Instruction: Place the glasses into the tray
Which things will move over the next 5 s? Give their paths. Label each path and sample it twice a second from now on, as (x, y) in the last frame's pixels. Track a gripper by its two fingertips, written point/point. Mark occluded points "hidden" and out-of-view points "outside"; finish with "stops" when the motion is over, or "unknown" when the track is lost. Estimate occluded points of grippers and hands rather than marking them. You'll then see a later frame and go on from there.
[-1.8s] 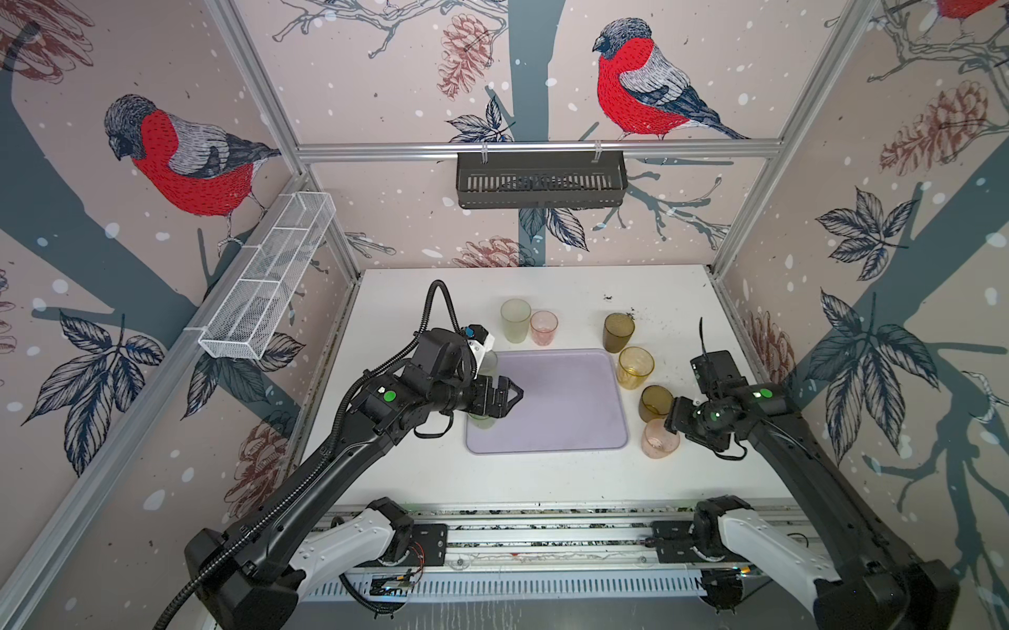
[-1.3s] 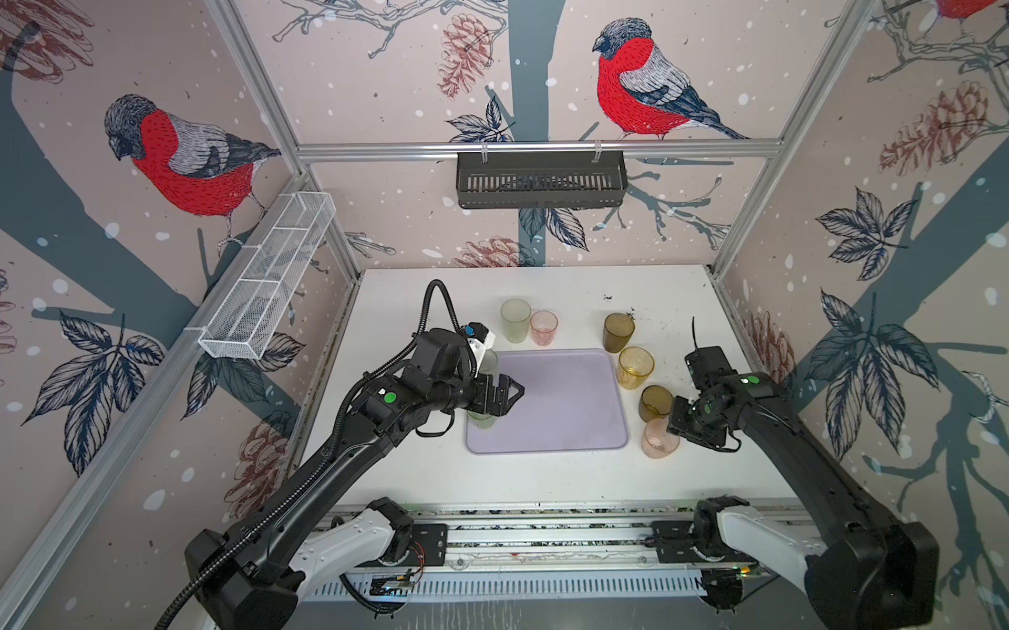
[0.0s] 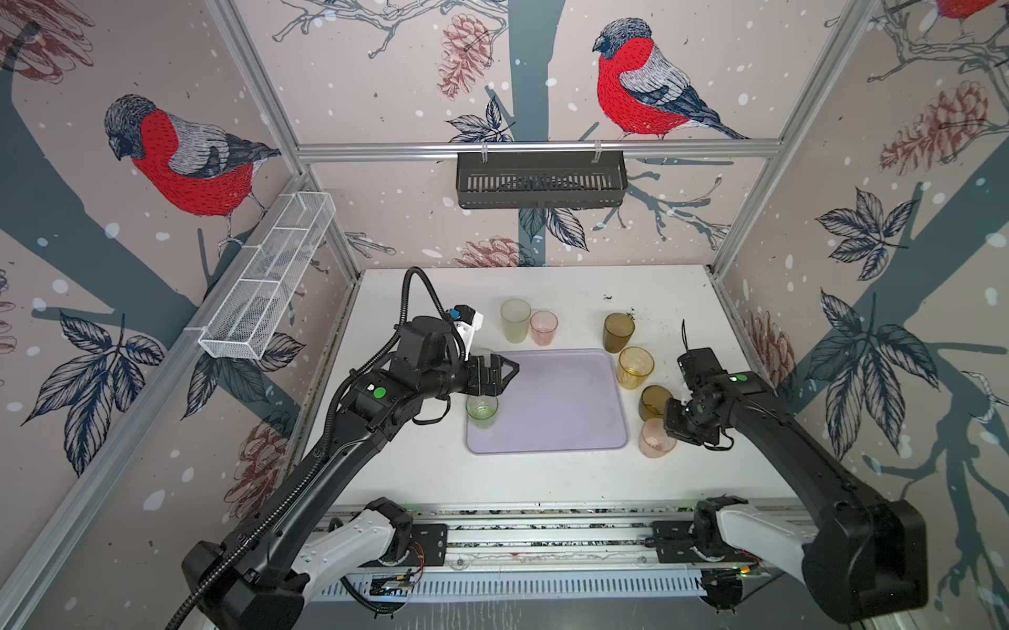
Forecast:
short pink glass: (656, 438) (653, 436) (651, 434) (648, 433) (650, 428) (644, 417) (624, 401) (603, 384) (583, 369) (565, 358) (548, 352)
robot's left gripper: (485, 364)/(518, 369) (482, 362)/(515, 366) (480, 363)/(513, 366) (479, 363)/(512, 367) (478, 364)/(511, 368) (478, 364)/(511, 368) (477, 364)/(511, 367) (471, 361)/(506, 364) (467, 363)/(503, 365) (459, 369)/(497, 368) (452, 371)/(490, 366)
robot's right gripper: (668, 433)/(676, 436) (667, 435)/(673, 437) (668, 436)/(671, 437) (667, 436)/(669, 437) (668, 432)/(670, 433) (664, 419)/(666, 420) (644, 401)/(646, 401) (620, 377)/(622, 377) (600, 364)/(603, 364) (581, 348)/(583, 348) (560, 344)/(562, 344)

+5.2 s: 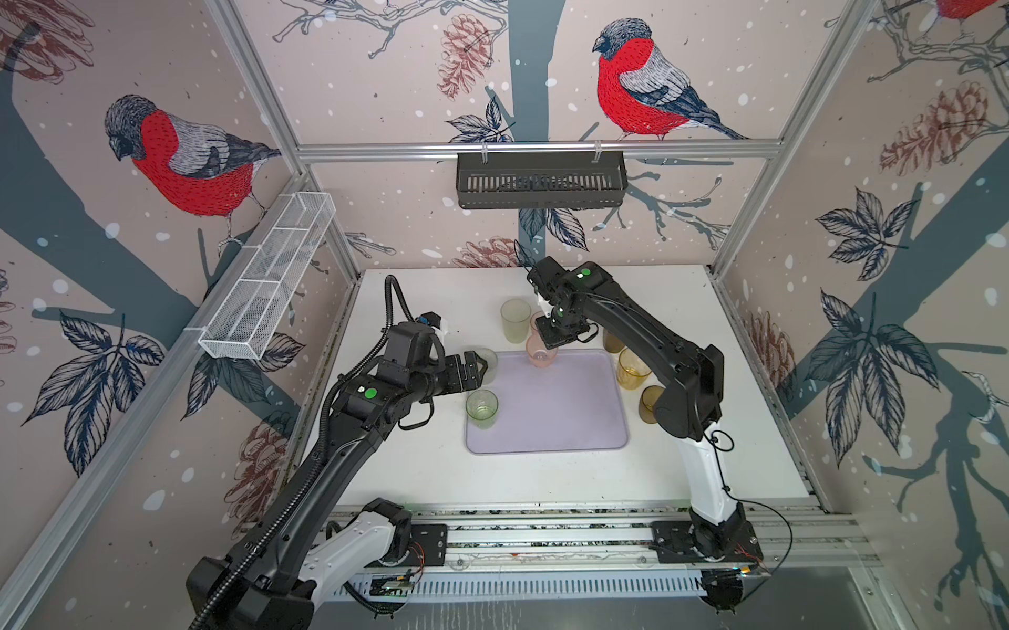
short pink glass: (541, 350) (533, 353) (527, 356) (523, 358) (519, 360) stops
robot's left gripper: (449, 371)/(486, 365) (445, 379)/(482, 370) (442, 382)/(479, 372) stops
robot's right gripper: (554, 343)/(556, 342) (545, 343)/(547, 342) (539, 347)/(540, 347) (533, 349)/(534, 348) (532, 351)/(533, 350) (529, 352)/(531, 352) (528, 353)/(529, 352) (526, 355)/(527, 354) (526, 355)/(529, 353) (525, 355)/(530, 353) (518, 347)/(531, 343)

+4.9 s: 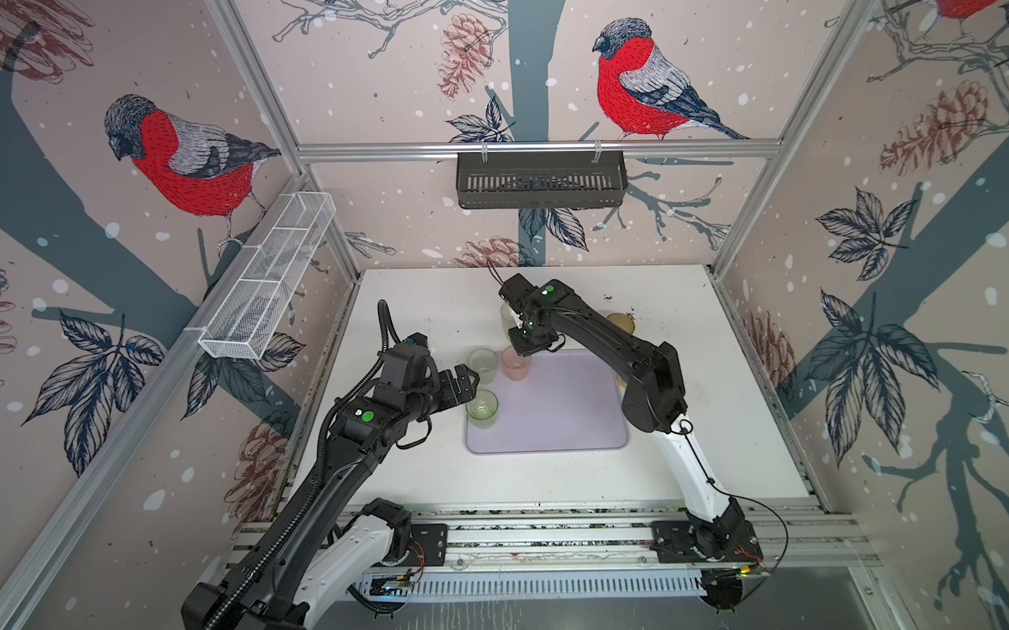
robot's left gripper: (443, 390)/(478, 377) (446, 380)/(482, 371) (448, 370)/(486, 363) (452, 345)/(490, 333) (461, 328)/(499, 315) (475, 310)/(510, 302) (486, 306)/(517, 300) (489, 310)/(513, 306) (492, 310)/(511, 308) stops
robot's right gripper: (521, 352)/(532, 348) (520, 333)/(540, 328) (527, 329)/(549, 324) (555, 321)/(579, 313) (566, 331)/(593, 320) (564, 335)/(594, 322) (563, 329)/(595, 315) stops

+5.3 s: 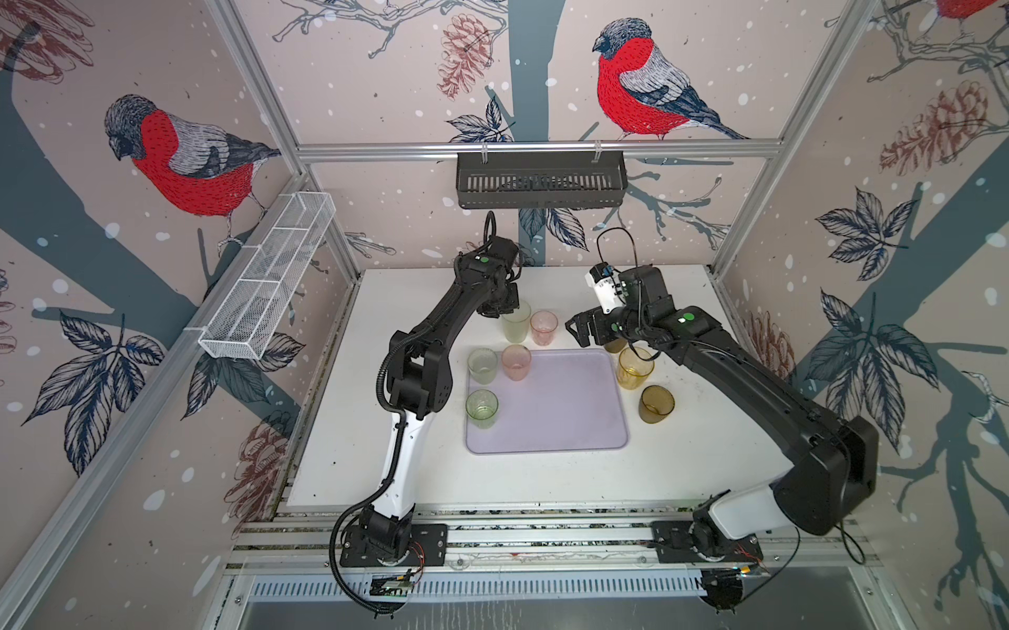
tall pale green glass: (515, 320) (515, 320) (515, 320) (515, 320) (515, 319) (514, 312) (512, 304) (511, 299) (513, 299) (515, 305) (518, 319)
robot's left gripper: (499, 311)/(508, 310) (500, 311)/(507, 311) (501, 312)/(506, 311) (501, 312)/(505, 311) (502, 312)/(504, 311) (499, 306)/(500, 306) (495, 297)/(496, 297) (493, 289)/(494, 289) (494, 291)/(495, 291) (494, 298)/(495, 298) (498, 310)/(499, 310)

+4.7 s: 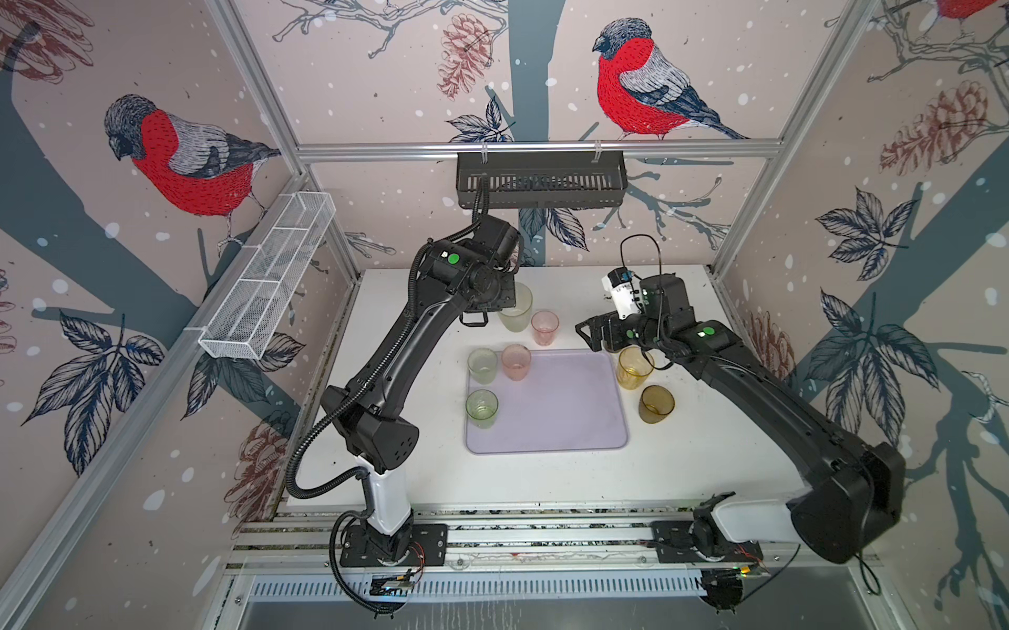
tall pale green glass: (515, 307) (520, 328) (525, 345) (529, 367) (529, 381) (527, 389) (525, 397) (524, 400) (521, 403) stops
robot's left gripper: (495, 300)/(497, 300) (500, 319)/(502, 319) (505, 337)/(507, 337) (508, 359)/(510, 359) (509, 374)/(511, 374) (508, 385)/(510, 385) (507, 389)/(508, 389) (504, 392)/(506, 392) stops

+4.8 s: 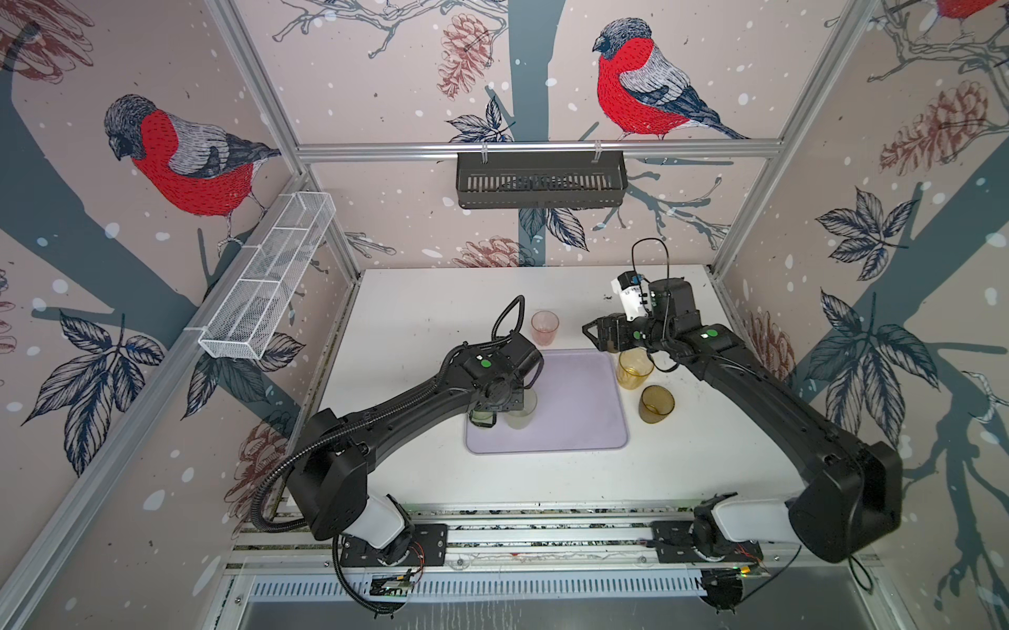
robot's left gripper: (501, 399)/(503, 399) (501, 400)/(502, 400) (499, 400)/(504, 400) (497, 397)/(507, 397) (499, 381)/(515, 381) (510, 361)/(532, 360) (513, 361)/(540, 358) (500, 358)/(536, 358) (485, 366)/(527, 366) (476, 376)/(517, 375) (474, 375)/(515, 372)
robot's right gripper: (584, 329)/(616, 322) (585, 329)/(616, 322) (585, 328)/(617, 322) (586, 327)/(618, 322) (586, 325)/(619, 320) (587, 322)/(620, 317) (590, 321)/(625, 316) (598, 328)/(636, 325) (586, 323)/(627, 322) (563, 314)/(602, 310) (551, 314)/(585, 305)

